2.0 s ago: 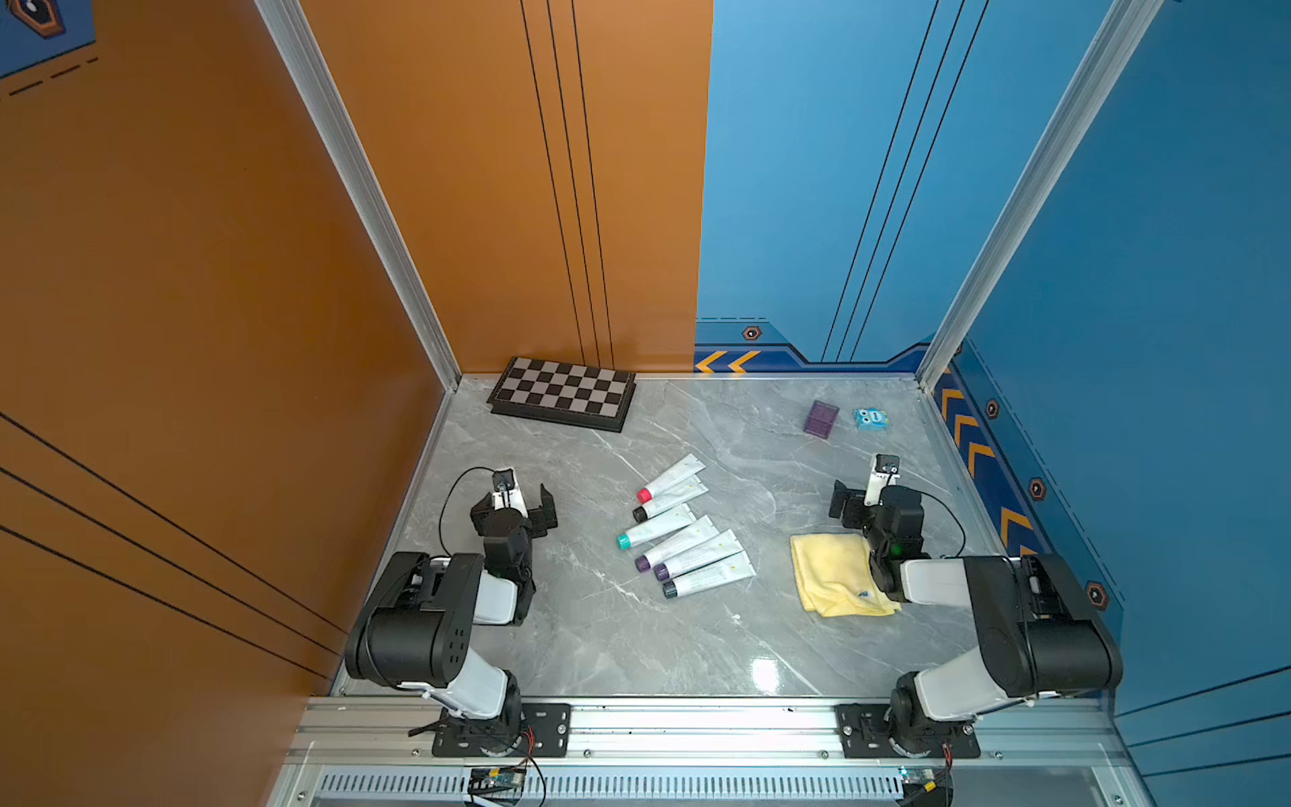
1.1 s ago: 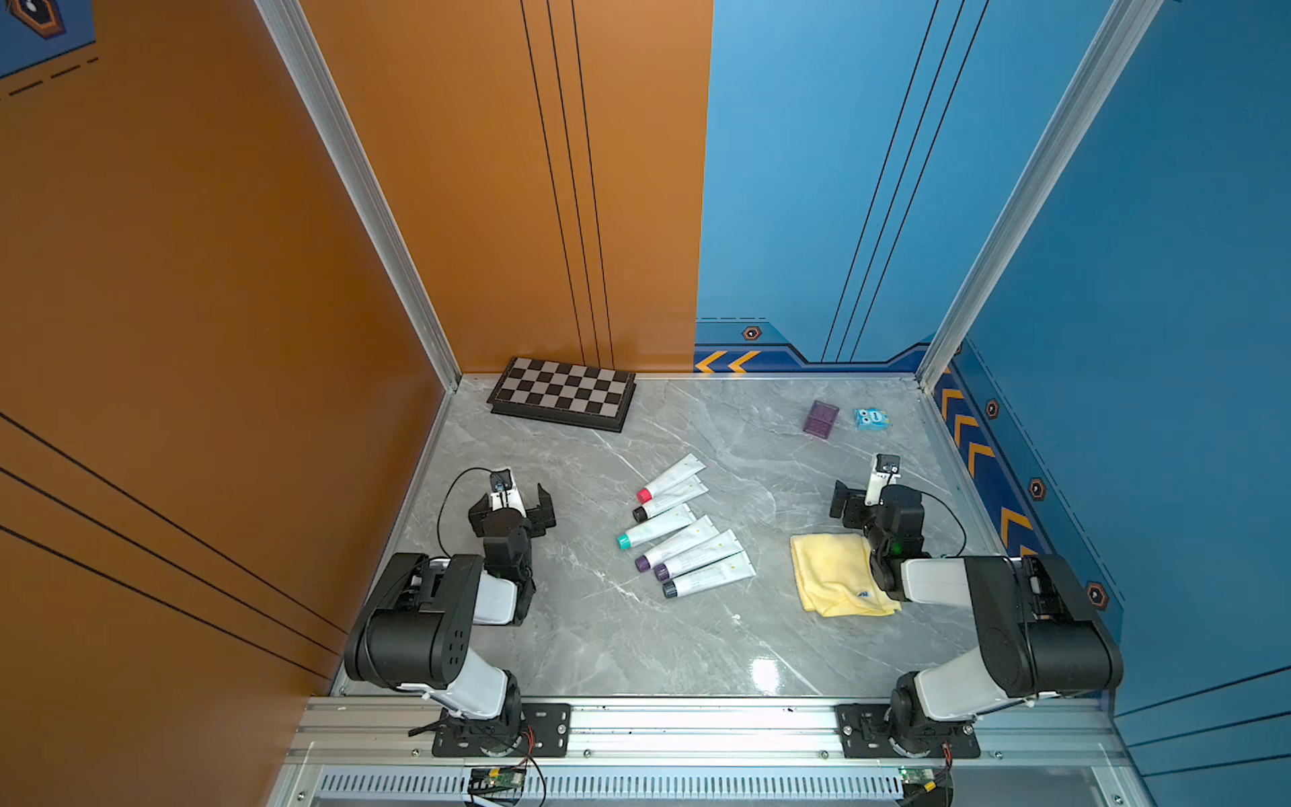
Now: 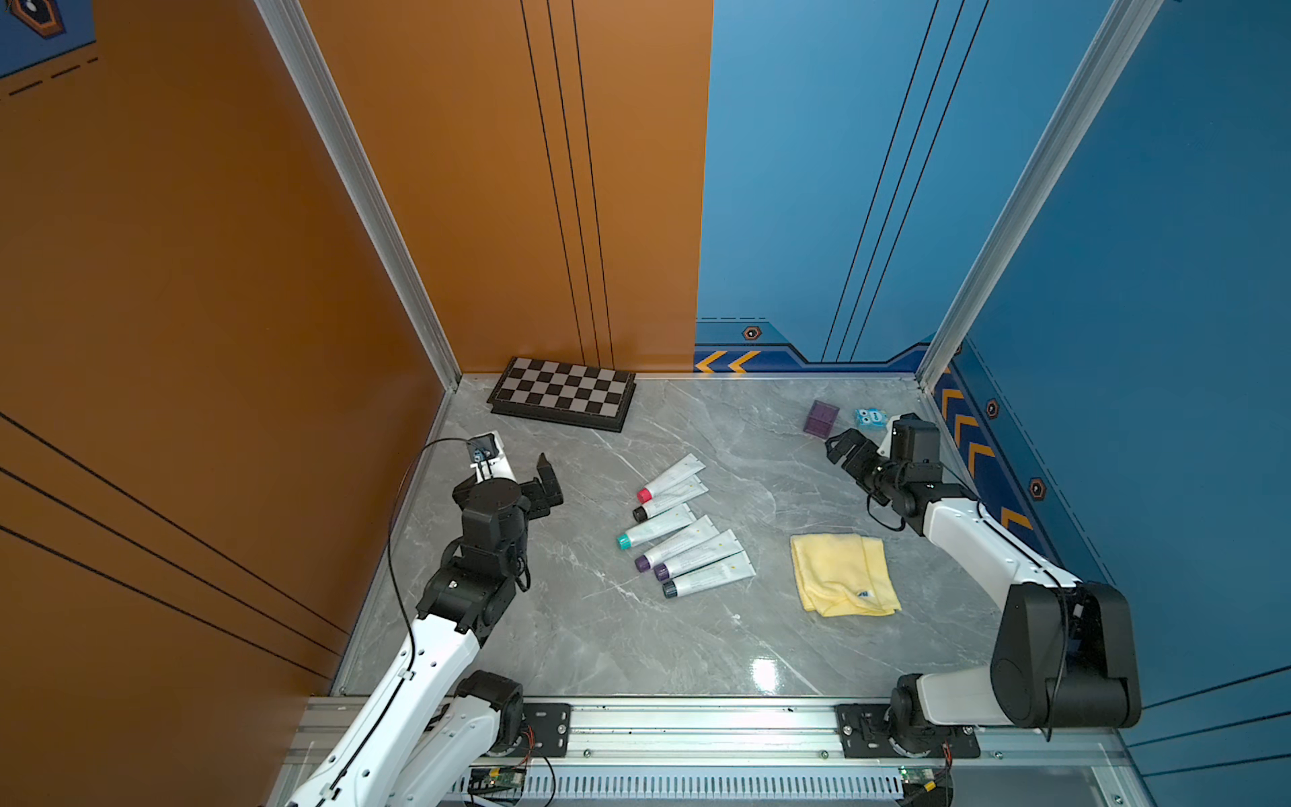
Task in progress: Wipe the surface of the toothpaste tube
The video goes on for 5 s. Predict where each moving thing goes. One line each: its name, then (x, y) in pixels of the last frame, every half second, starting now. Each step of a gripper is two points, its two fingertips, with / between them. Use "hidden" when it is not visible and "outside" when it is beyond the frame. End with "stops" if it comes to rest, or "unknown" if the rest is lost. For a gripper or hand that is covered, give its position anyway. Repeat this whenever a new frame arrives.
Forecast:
yellow cloth: (843, 575) (843, 575) (843, 575) (843, 575) (843, 575) (843, 575) (839, 574) (828, 571) (809, 570) (784, 574) (781, 577)
robot's left gripper: (487, 471)/(544, 457) (592, 488)/(637, 500) (664, 555)/(693, 583) (686, 566)/(710, 594) (687, 578)/(704, 598) (691, 582)/(702, 594) (694, 582)/(705, 594) (699, 580)/(709, 590) stops
robot's right gripper: (828, 441)/(862, 471) (791, 440)/(834, 456) (800, 456)/(846, 471) (804, 461)/(852, 476) (807, 473)/(850, 487) (804, 518)/(842, 530) (796, 543)/(826, 553) (799, 544)/(800, 544) (776, 545)/(777, 546) (745, 556)/(746, 556) (742, 554)/(750, 555)

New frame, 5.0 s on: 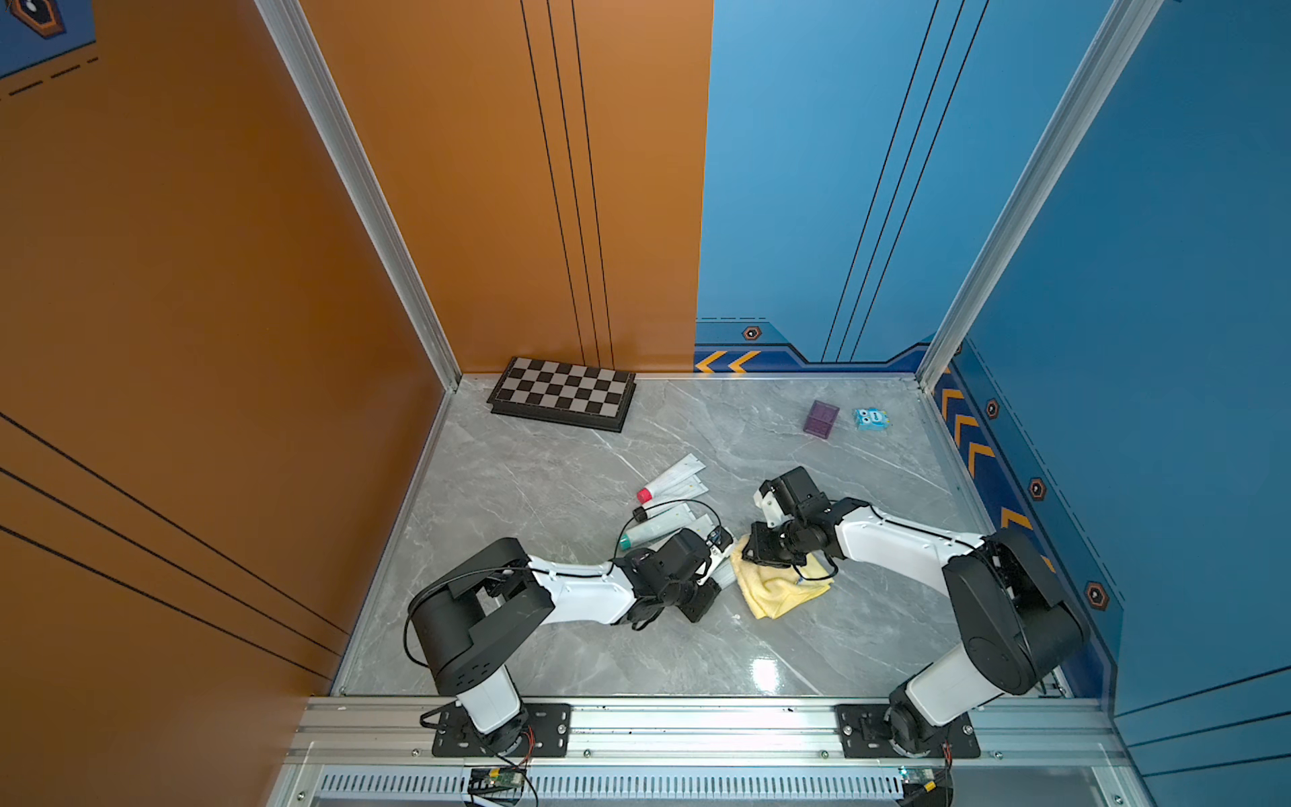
yellow cloth: (781, 577) (786, 575) (791, 574) (788, 575) (785, 575) (780, 581) (786, 581) (792, 581) (798, 576) (817, 586) (801, 580)
robot's right gripper: (743, 555)/(752, 556) (746, 556)/(747, 556) (761, 554)/(763, 554) (747, 557)/(749, 556) (751, 558)/(753, 558) (741, 566)/(743, 566) (757, 563)/(759, 563) (757, 564)/(759, 564) (762, 562)/(763, 562) (792, 563)/(794, 563) (763, 560)/(764, 560)

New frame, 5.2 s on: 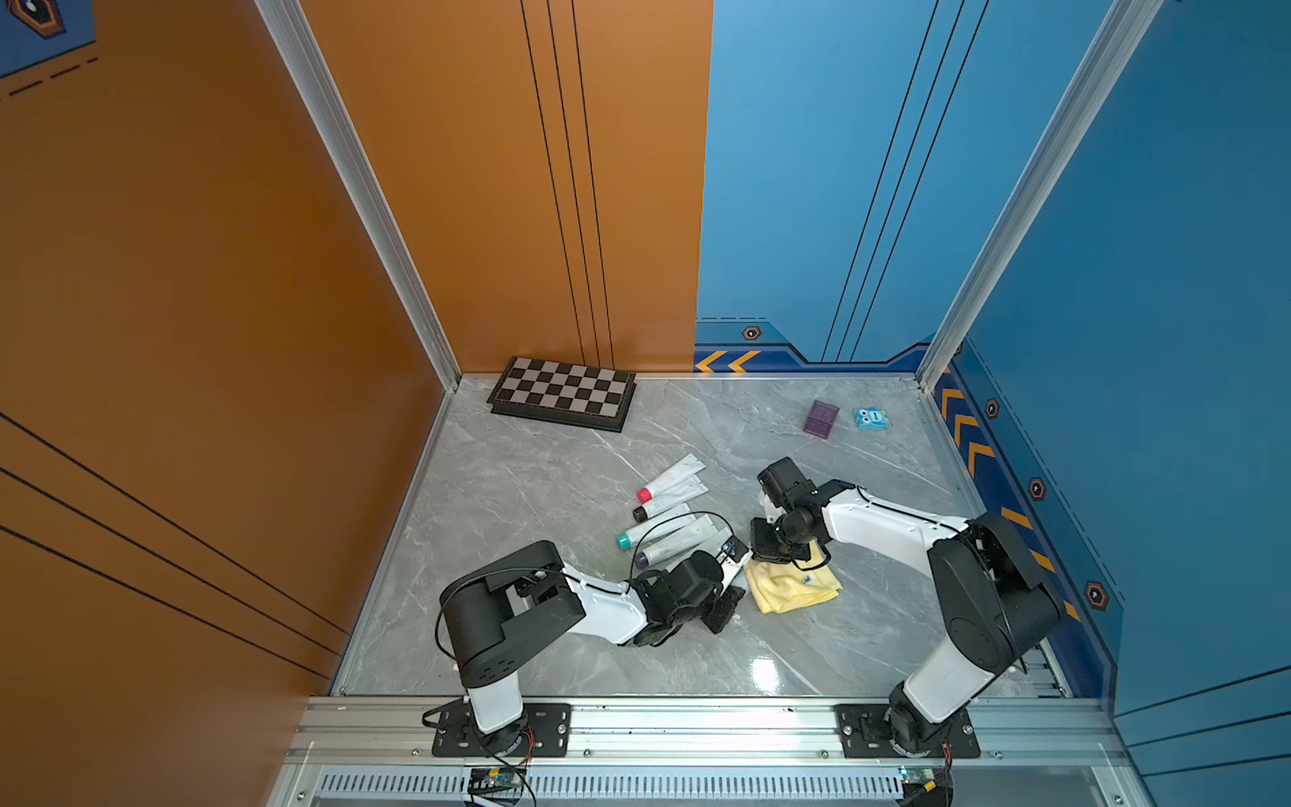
yellow cloth: (791, 575) (811, 577) (813, 590) (814, 587) (817, 581) (802, 582) (805, 575) (802, 581) stops
robot's right gripper: (758, 556)/(759, 556) (801, 553)/(803, 553) (772, 574)/(773, 574) (793, 558)/(794, 559) (778, 558)/(779, 558) (772, 559)/(773, 559) (771, 554)/(773, 554) (761, 567)/(762, 567) stops

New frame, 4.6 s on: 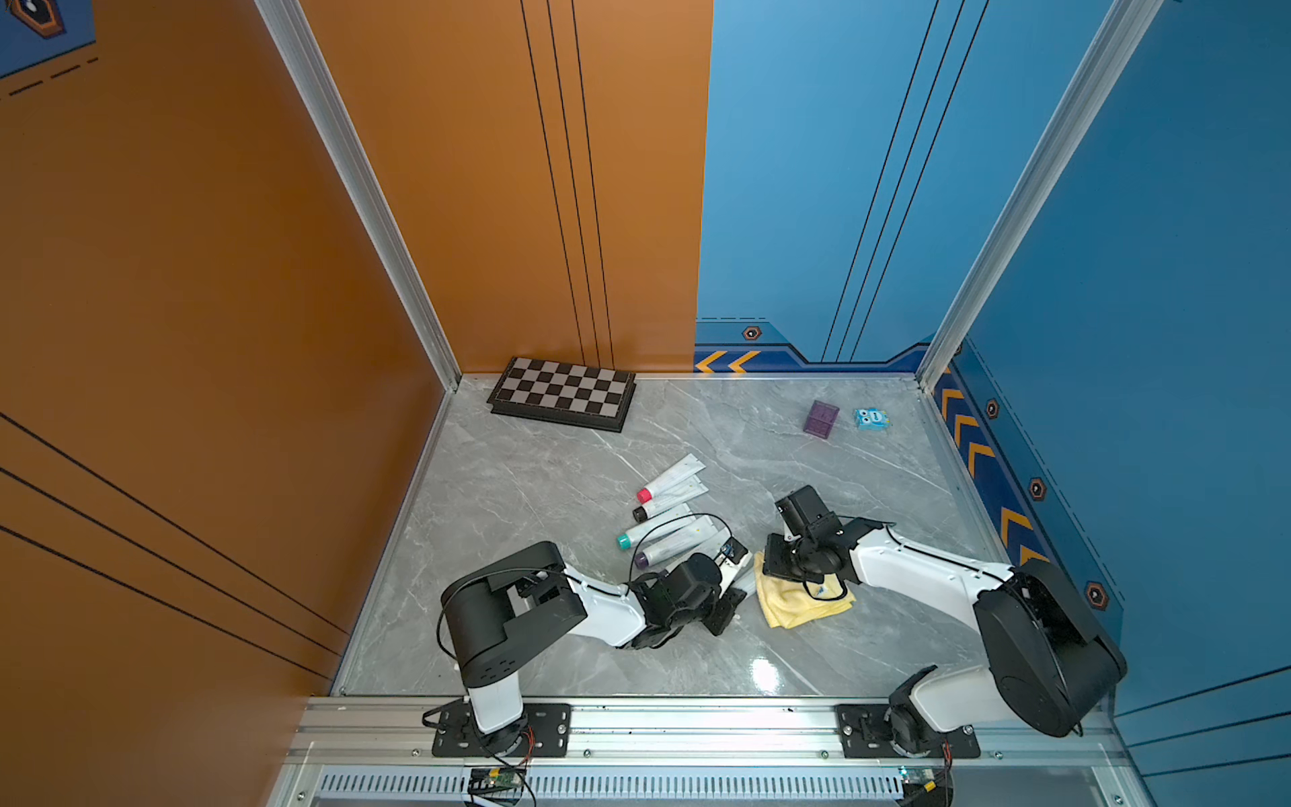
yellow cloth: (801, 587) (799, 585) (833, 565) (845, 543) (849, 558) (844, 566) (827, 575) (821, 579) (818, 582) (811, 586) (791, 587)
white toothpaste tube with dark gray cap: (744, 583) (742, 583) (754, 579) (781, 565) (799, 538) (803, 531) (803, 531) (803, 531) (803, 531) (803, 531) hidden
white toothpaste tube with purple cap: (698, 555) (698, 555) (698, 555) (698, 555) (698, 558) (698, 559) (698, 559) (705, 564) (715, 570) (724, 588) (721, 596)
robot's left gripper: (732, 589)/(742, 599) (732, 588)/(742, 598) (735, 587)/(745, 597) (762, 568)/(771, 578) (786, 537)/(795, 546) (757, 531)/(784, 557) (682, 558)/(713, 583) (673, 561)/(698, 579) (689, 575)/(706, 589) (702, 603)/(716, 618) (702, 597)/(724, 621)
robot's right gripper: (768, 567)/(769, 567) (770, 565)/(771, 565) (819, 535)/(820, 536) (856, 518)/(857, 519) (859, 532)/(860, 533) (854, 539)/(855, 540) (823, 548)/(825, 548) (815, 550)/(816, 550) (811, 552)/(812, 552) (790, 554)/(792, 555) (759, 566)/(761, 566)

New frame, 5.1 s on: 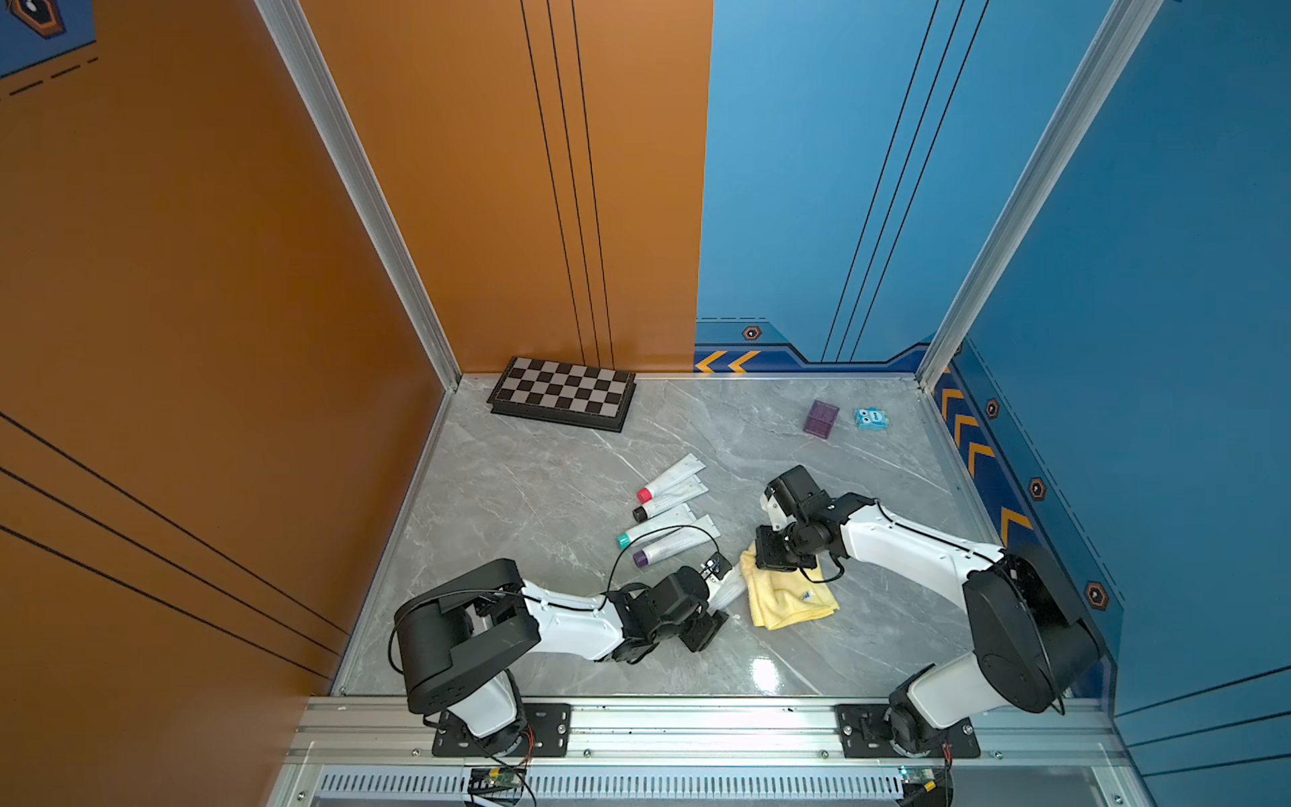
robot's right gripper: (757, 561)/(759, 561) (757, 547)/(758, 548) (746, 557)/(748, 557) (738, 573)/(740, 573) (743, 569)/(744, 569) (744, 571)/(746, 571) (743, 574)/(744, 574) (740, 575)/(742, 575) (748, 573)/(749, 573) (730, 578)/(731, 578) (753, 570)/(754, 570)

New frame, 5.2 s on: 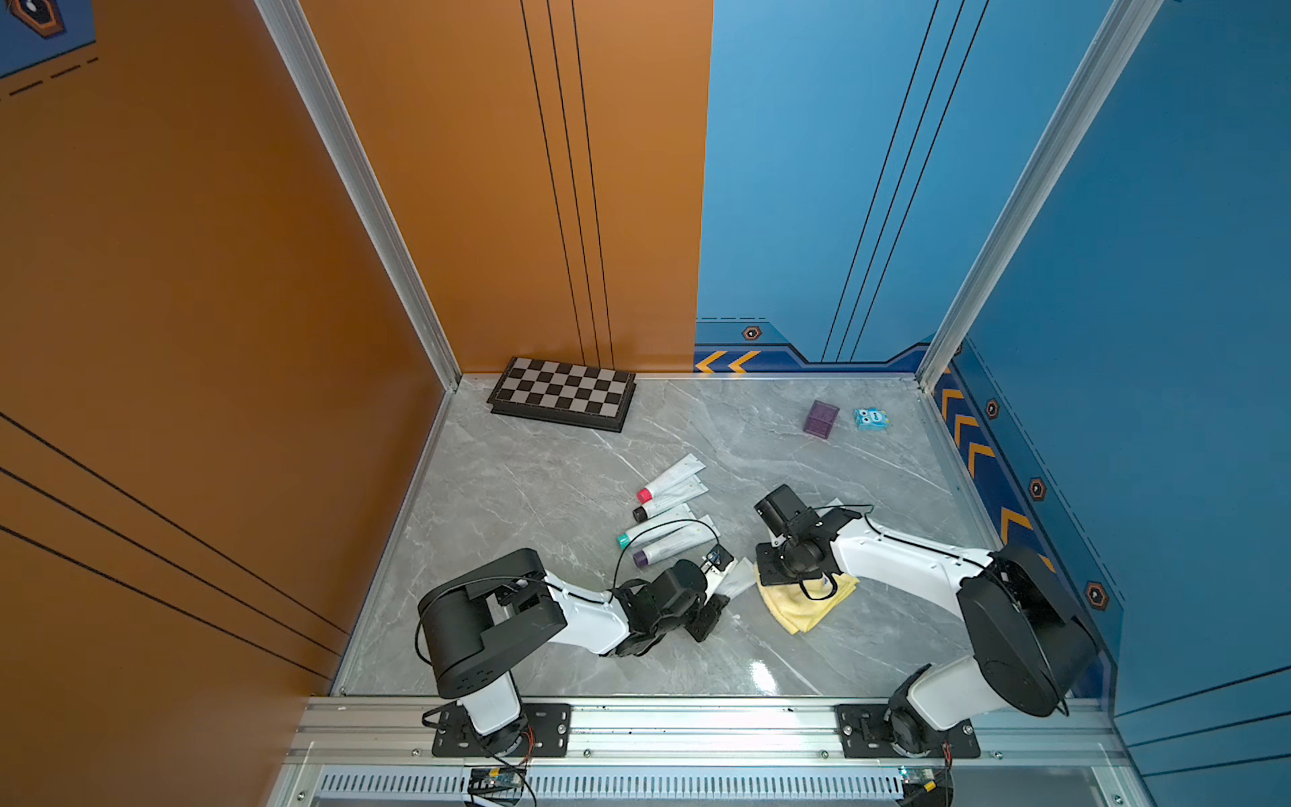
yellow cloth: (803, 591) (808, 601) (800, 606) (799, 602) (800, 600) (801, 600) (802, 600) (808, 604) (832, 580) (838, 544) (835, 561)
white toothpaste tube with purple cap: (726, 591) (740, 601) (744, 603) (744, 603) (744, 603) (744, 603) (744, 603) (745, 602) (746, 599) (754, 581) (773, 546)
robot's left gripper: (717, 591)/(727, 602) (733, 602)/(743, 615) (739, 601)/(750, 614) (737, 601)/(747, 613) (737, 600)/(748, 612) (737, 601)/(747, 613) (738, 602)/(748, 613) (737, 602)/(748, 614) (737, 600)/(748, 612) (739, 578)/(750, 590) (755, 525)/(767, 536)
robot's right gripper: (771, 572)/(773, 572) (777, 578)/(778, 579) (760, 588)/(761, 588) (764, 580)/(766, 580) (757, 582)/(759, 582) (765, 580)/(767, 580) (767, 580)/(769, 580) (768, 582)/(769, 582) (813, 550)/(815, 550) (849, 510)/(851, 510) (849, 528)/(851, 528)

